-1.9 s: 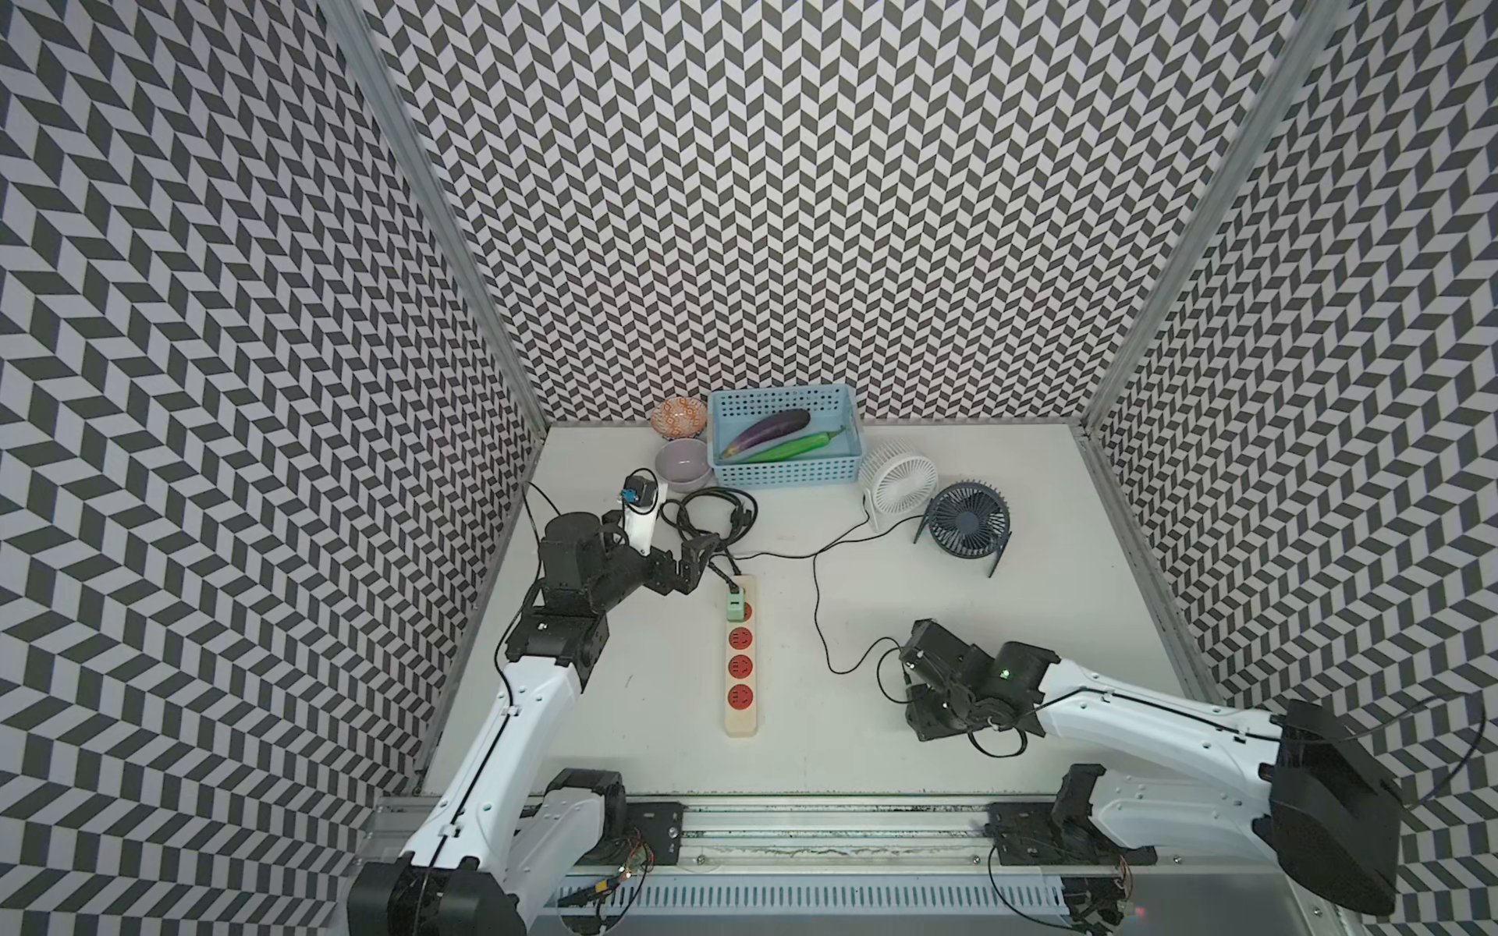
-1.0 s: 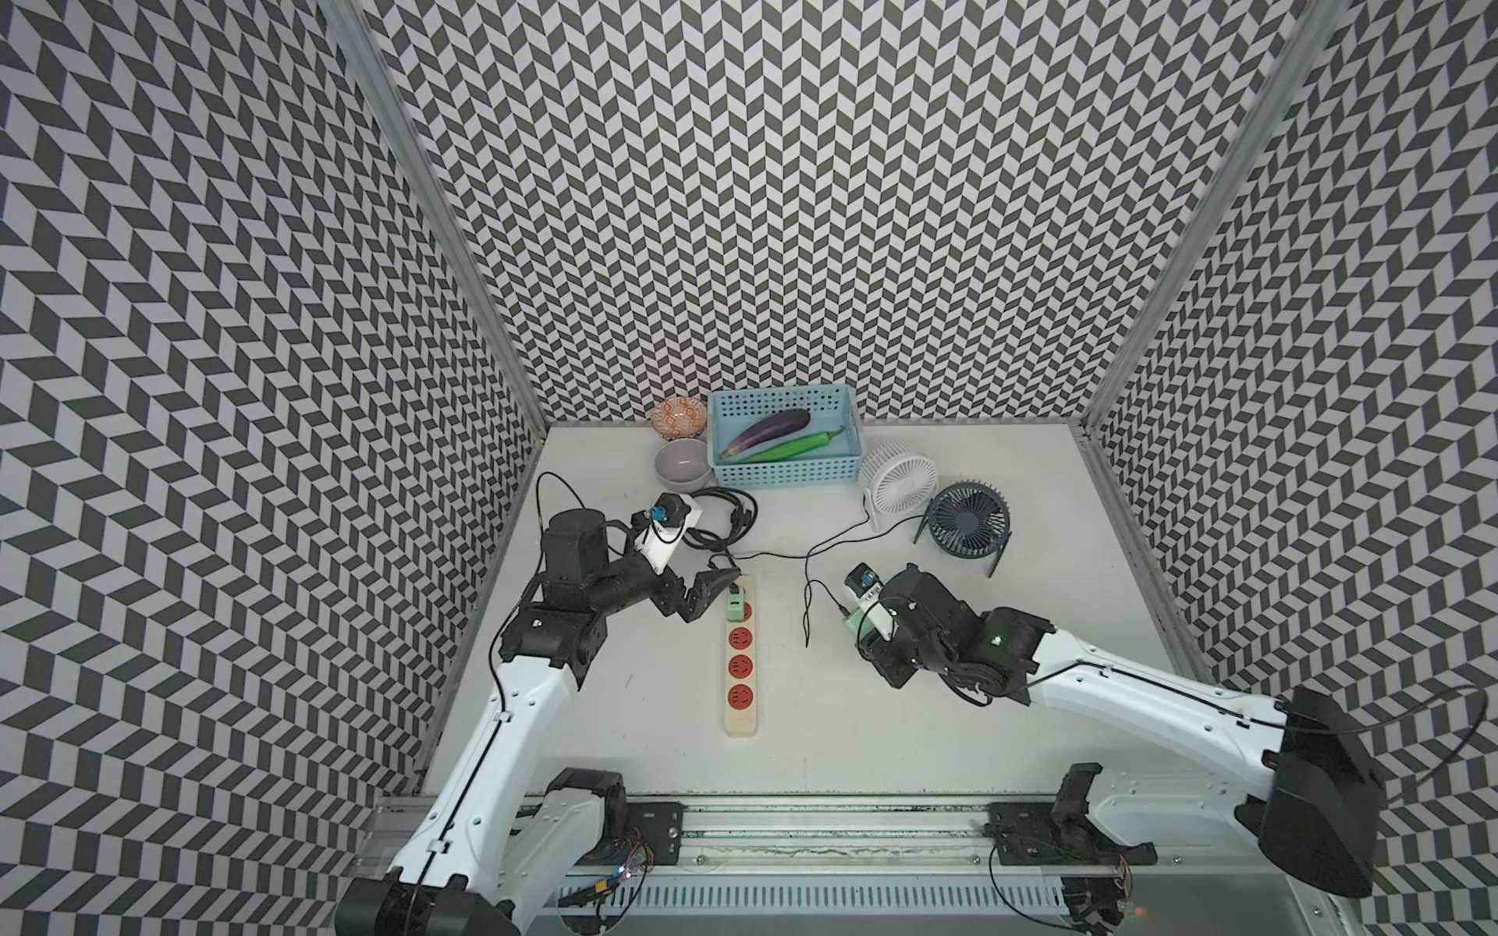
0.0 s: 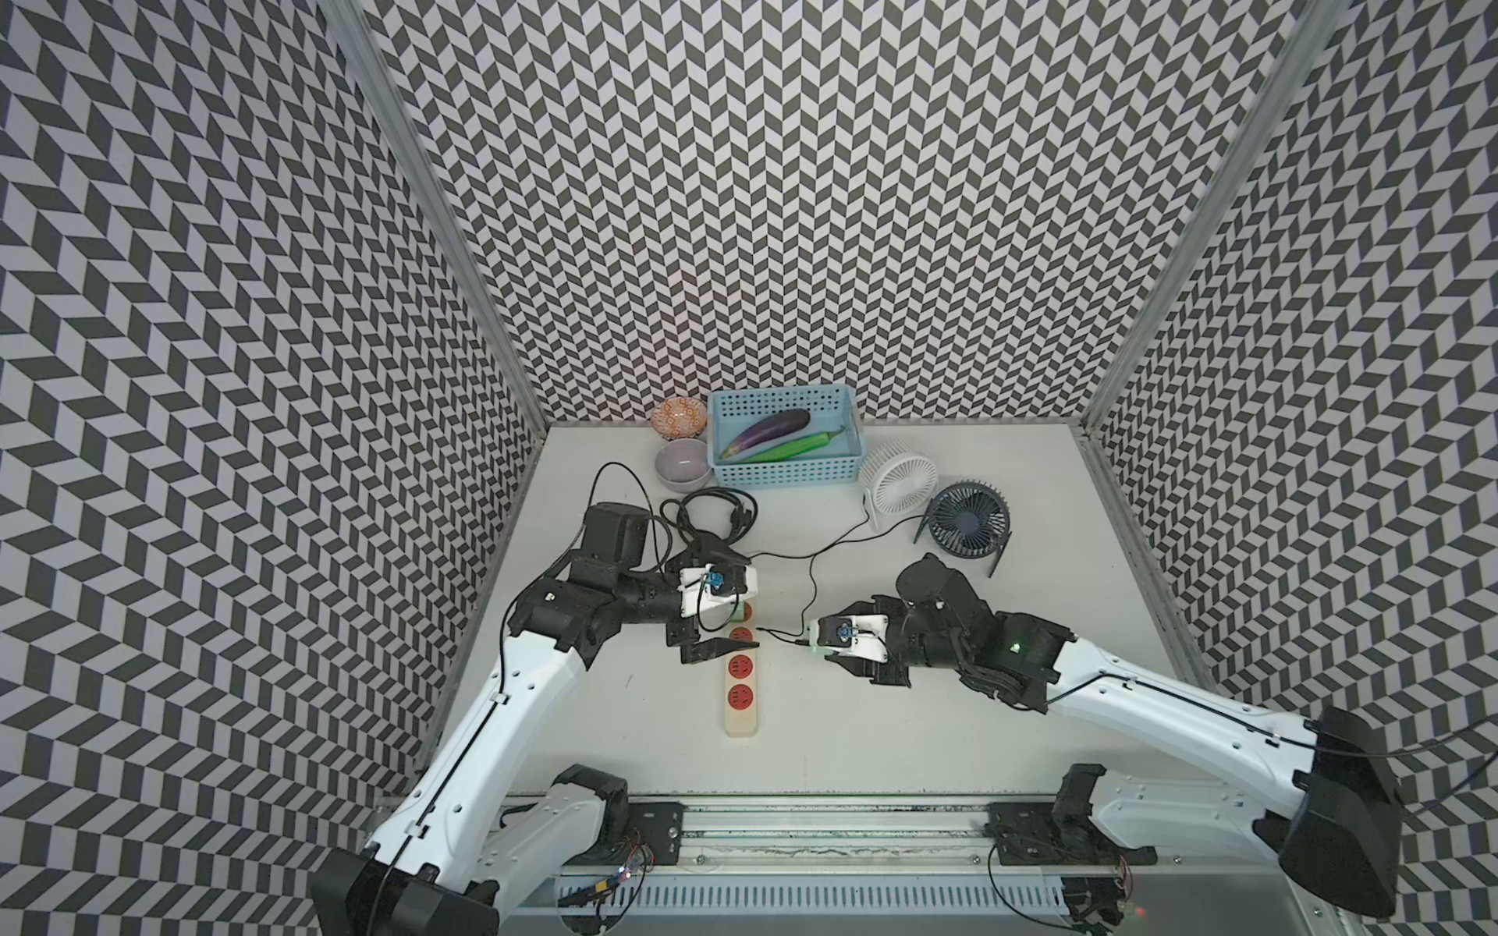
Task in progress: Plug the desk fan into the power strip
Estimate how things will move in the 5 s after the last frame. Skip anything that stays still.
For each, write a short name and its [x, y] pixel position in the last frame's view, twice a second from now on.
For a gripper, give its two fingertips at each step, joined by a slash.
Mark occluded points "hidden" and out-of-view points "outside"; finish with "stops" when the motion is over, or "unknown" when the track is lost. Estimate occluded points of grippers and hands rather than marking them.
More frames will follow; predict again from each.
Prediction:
green plug adapter: [819, 634] [803, 639] [800, 637] [803, 635] [808, 633] [805, 633] [803, 627] [777, 636] [750, 658] [737, 657] [737, 661]
robot's left gripper: [748, 561]/[754, 637] [784, 584]/[775, 661] [793, 593]/[782, 656] [797, 592]/[786, 653] [800, 591]/[791, 644] [802, 610]/[796, 637] [798, 603]/[794, 631] [774, 618]/[771, 645] [745, 644]/[744, 670] [727, 646]/[728, 671] [729, 646]/[730, 670]
robot's right gripper: [827, 656]/[829, 622] [807, 656]/[808, 623] [797, 656]/[799, 622] [800, 651]/[804, 617] [803, 652]/[806, 617] [798, 649]/[802, 615] [805, 647]/[815, 595] [861, 603]/[895, 542] [877, 597]/[918, 545] stops

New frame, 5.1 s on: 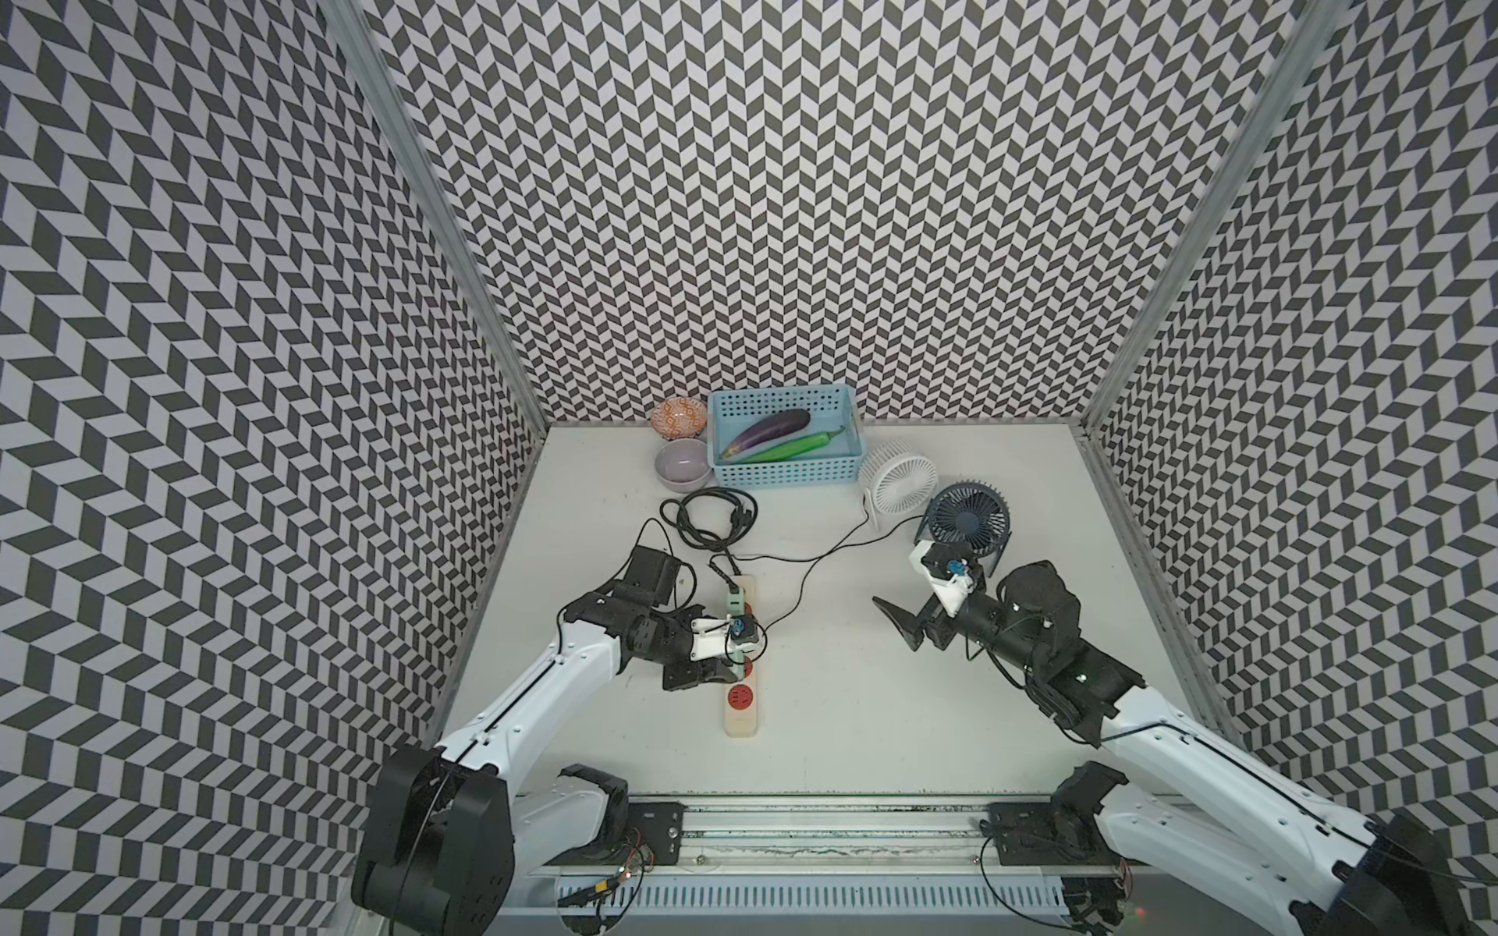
robot's right gripper: [875, 598]/[916, 546] [876, 598]/[918, 545] [877, 598]/[919, 545] [878, 600]/[919, 547] [878, 600]/[919, 547] [878, 600]/[919, 548] [853, 622]/[879, 580] [791, 650]/[808, 607] [770, 638]/[784, 598] [782, 619]/[801, 576] [836, 581]/[869, 541]

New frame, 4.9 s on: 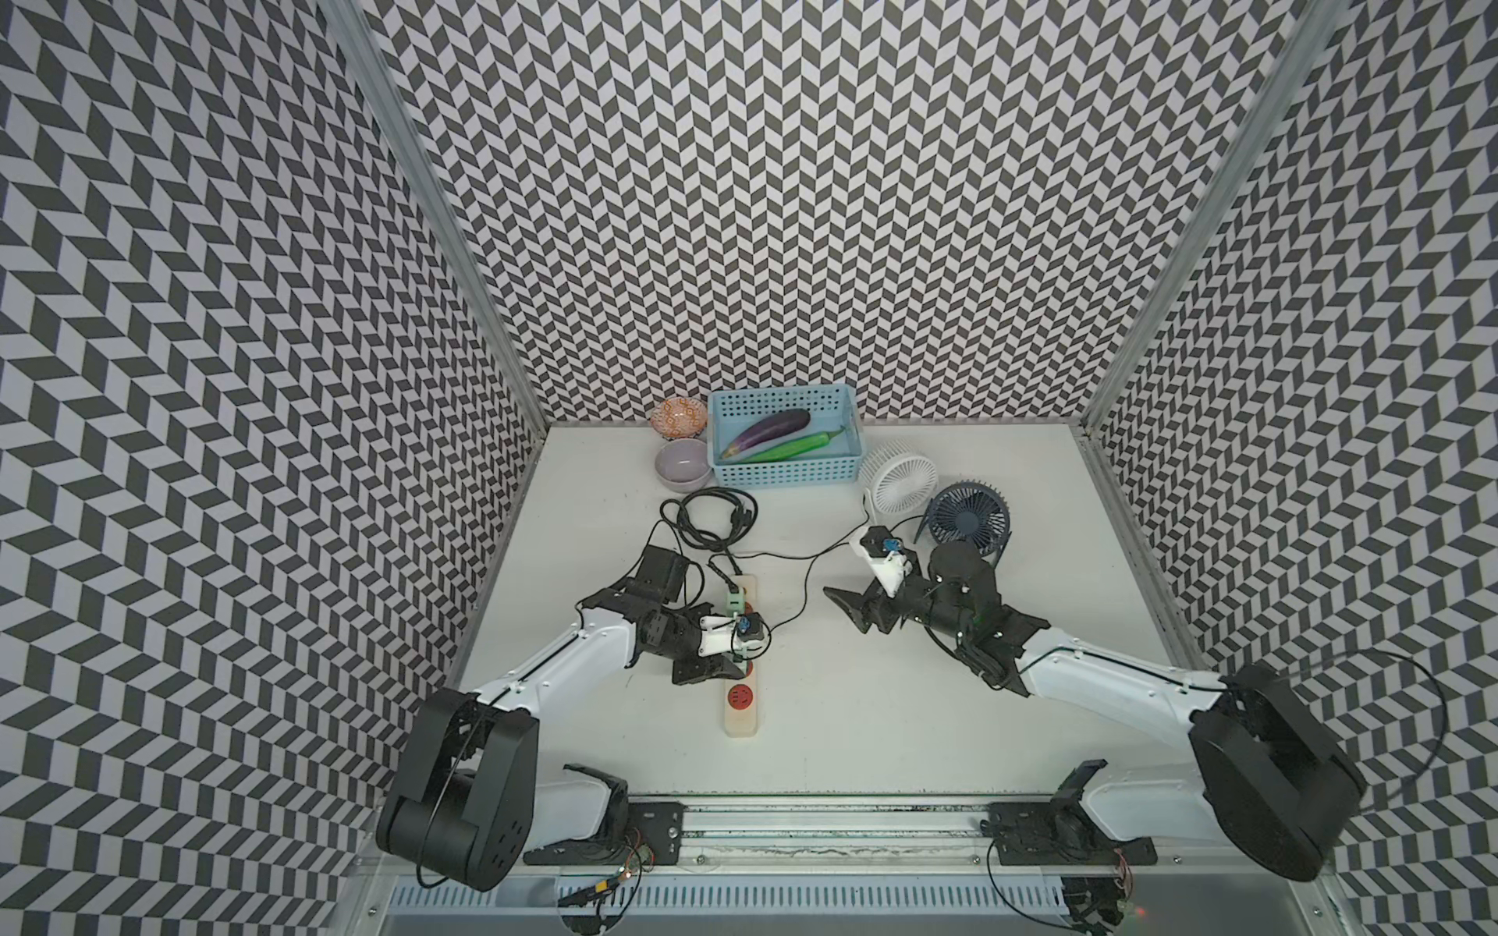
robot's left gripper: [736, 654]/[736, 677] [720, 648]/[717, 690] [729, 634]/[724, 685] [735, 638]/[731, 674] [737, 644]/[736, 667] [735, 648]/[734, 671] [734, 652]/[732, 675] [735, 649]/[734, 672] [727, 641]/[724, 682] [740, 564]/[748, 631] [697, 493]/[740, 540]
robot's right gripper: [825, 589]/[854, 549] [886, 550]/[934, 511] [912, 555]/[965, 517] [912, 557]/[965, 519] [912, 565]/[965, 528] [916, 564]/[970, 528] [923, 560]/[979, 527] [923, 560]/[980, 527] [924, 561]/[980, 528] [924, 560]/[981, 529] [945, 537]/[1009, 520]

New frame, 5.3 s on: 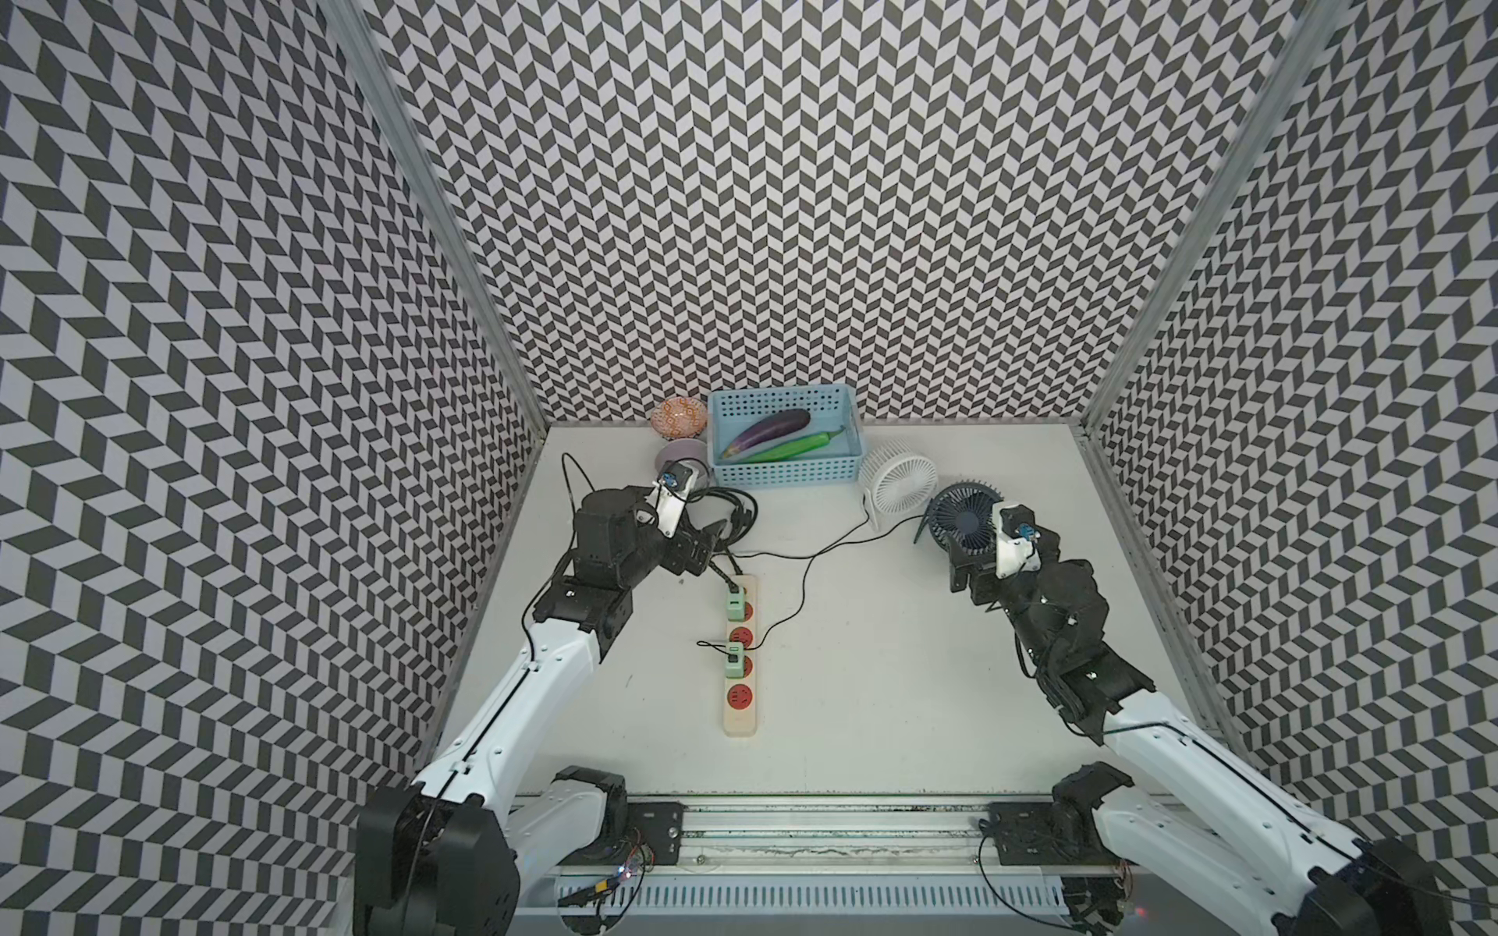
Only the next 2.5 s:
robot's left gripper: [661, 491]/[717, 521] [626, 521]/[687, 535] [617, 535]/[677, 543] [612, 542]/[673, 547] [597, 530]/[656, 528] [600, 532]/[659, 531]
robot's right gripper: [950, 534]/[1016, 519] [989, 520]/[1055, 523] stops

